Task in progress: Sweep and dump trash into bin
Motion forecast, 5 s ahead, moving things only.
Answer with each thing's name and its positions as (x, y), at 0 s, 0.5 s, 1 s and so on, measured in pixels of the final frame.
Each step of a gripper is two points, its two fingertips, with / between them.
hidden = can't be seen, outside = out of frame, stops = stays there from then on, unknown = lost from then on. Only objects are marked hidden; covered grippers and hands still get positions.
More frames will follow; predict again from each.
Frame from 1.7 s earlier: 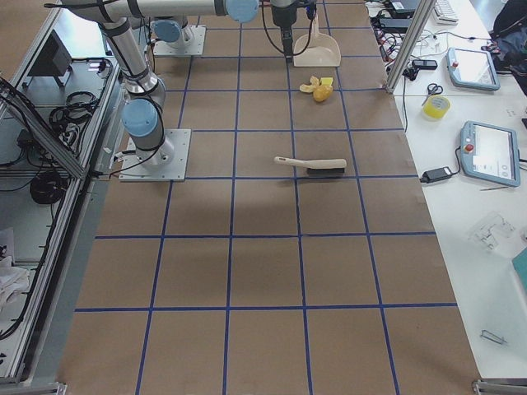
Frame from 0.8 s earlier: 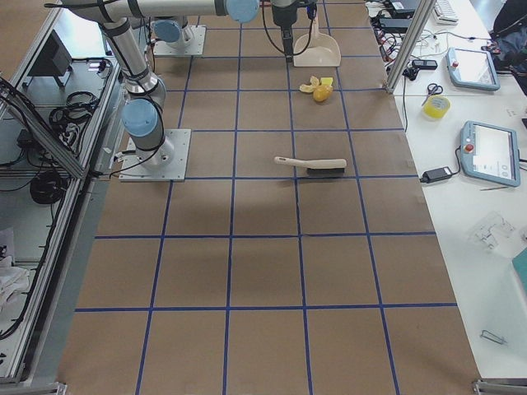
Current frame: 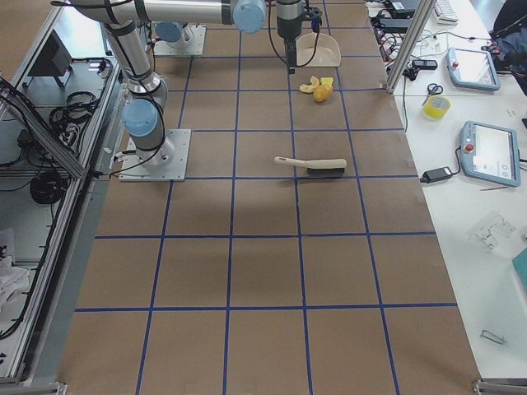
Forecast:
cream hand brush with black bristles: (316, 165) (316, 165) (316, 165) (316, 165) (316, 165) (316, 165) (316, 164) (316, 161) (318, 135) (318, 117) (314, 108)
robot's left gripper: outside outside/(297, 5) (327, 11)/(309, 13) (328, 16)/(312, 17) (324, 20)/(309, 21) (322, 23)/(307, 24) (320, 26)/(307, 26) (317, 27)/(310, 27) stops
robot's right gripper: (290, 65)/(293, 81) (285, 112)/(289, 131) (286, 141)/(291, 160) (288, 151)/(292, 170) (285, 155)/(288, 172) (282, 159)/(285, 171) (283, 161)/(285, 169) (284, 161)/(285, 167) (283, 140)/(284, 145) (287, 108)/(288, 112) (285, 95)/(285, 98)

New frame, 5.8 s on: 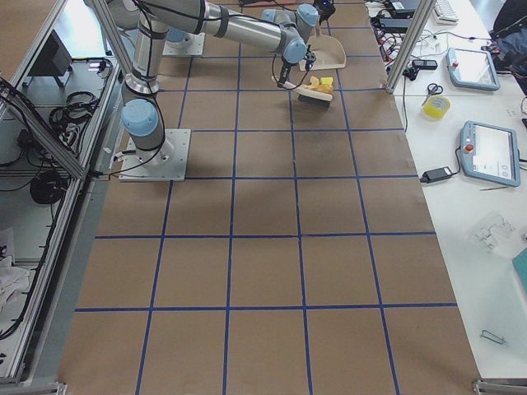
cream hand brush with black bristles: (308, 95) (307, 85) (306, 76) (306, 69) (306, 63) (307, 57) (314, 58) (330, 68) (341, 75) (334, 70) (323, 61)
orange-brown bread roll: (324, 91) (327, 83) (330, 75) (332, 70) (333, 69) (334, 68) (334, 67) (334, 66) (334, 64) (330, 59) (324, 52)
yellow sponge piece: (327, 81) (331, 74) (335, 66) (337, 62) (337, 61) (337, 60) (336, 59) (336, 58) (337, 57) (337, 55) (334, 52)
pale curved pastry piece: (311, 84) (315, 76) (318, 69) hidden hidden hidden hidden (314, 55) stops
robot's right gripper: (280, 84)/(279, 88) (280, 78)/(279, 82) (280, 69)/(279, 73) (278, 56)/(277, 60) (276, 45)/(276, 49) (274, 42)/(274, 46) (288, 55)/(288, 59) (307, 70)/(308, 74) (317, 78)/(319, 82) (307, 70)/(309, 74) (297, 57)/(297, 61)

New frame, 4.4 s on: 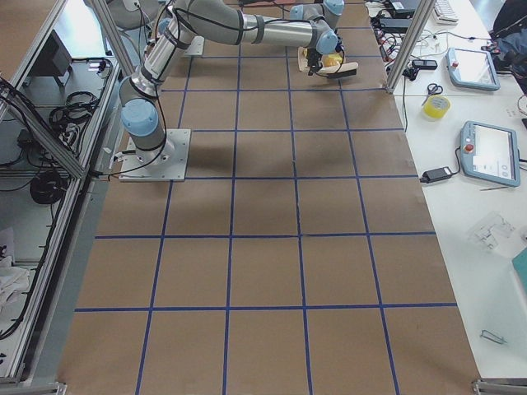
cream hand brush with black bristles: (336, 71) (324, 62) (320, 57) (318, 55) (319, 61) (328, 69) (332, 87) (330, 114) (327, 142) (325, 160) (323, 161)
beige dustpan: (321, 52) (321, 52) (321, 52) (321, 52) (321, 52) (321, 52) (319, 45) (315, 31) (311, 16) (309, 7) hidden
orange-brown bread roll: (331, 60) (324, 53) (324, 51) (324, 52) (324, 54) (324, 56) (322, 50) (318, 35) (314, 20) (312, 12) hidden
yellow sponge piece: (337, 55) (335, 52) (334, 51) (334, 51) (334, 53) (335, 56) (334, 51) (331, 36) (327, 21) (325, 12) hidden
pale curved pastry piece: (311, 54) (313, 52) (312, 51) (311, 51) (311, 53) (311, 55) (309, 49) (305, 35) (301, 20) (299, 12) hidden
robot's left gripper: (318, 30)/(312, 30) (318, 29)/(312, 29) (318, 29)/(312, 29) (318, 30)/(312, 30) (318, 30)/(312, 30) (318, 30)/(313, 30) (319, 28)/(313, 28) (319, 18)/(314, 19) (315, 5)/(309, 5) outside outside
robot's right gripper: (309, 72)/(310, 75) (298, 59)/(299, 63) (292, 47)/(292, 51) (292, 52)/(293, 56) (291, 59)/(292, 63) (297, 64)/(298, 68) (313, 87)/(313, 91) (306, 123)/(305, 128) (296, 149)/(297, 155) (291, 156)/(291, 161) (288, 159)/(288, 164)

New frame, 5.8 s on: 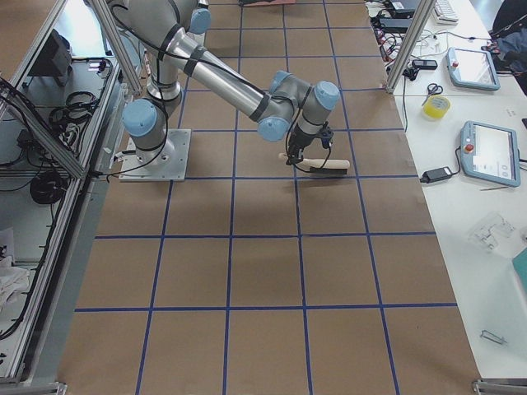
robot's right gripper: (288, 159)/(288, 165) (287, 160)/(288, 165) (286, 161)/(287, 166) (286, 161)/(286, 167) (286, 161)/(286, 168) (286, 158)/(287, 170) (290, 151)/(290, 169) (297, 129)/(297, 148) (302, 99)/(302, 119) (304, 78)/(304, 97) (296, 46)/(298, 62)

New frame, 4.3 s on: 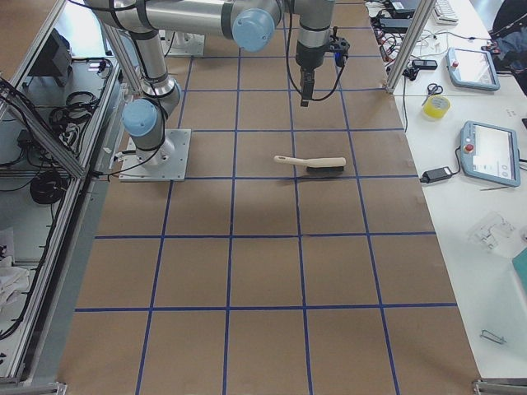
robot's right gripper: (304, 88)/(304, 107) (301, 59)/(301, 76) (292, 37)/(294, 53) (290, 35)/(292, 52) (290, 34)/(292, 51) (288, 37)/(293, 53) (286, 40)/(291, 56) (282, 45)/(287, 61) stops

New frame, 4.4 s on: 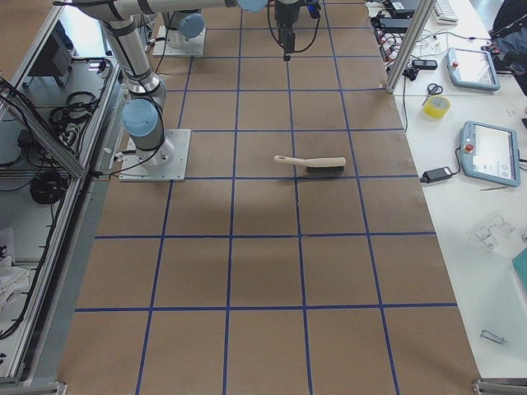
beige dustpan: hidden hidden hidden (317, 33) (318, 39) (319, 46) stops
robot's left gripper: outside outside outside/(310, 0) (319, 15)/(313, 15) (317, 20)/(311, 20) (316, 26)/(310, 26) (315, 27)/(309, 27) (317, 24)/(307, 25) (314, 11)/(302, 11) outside outside

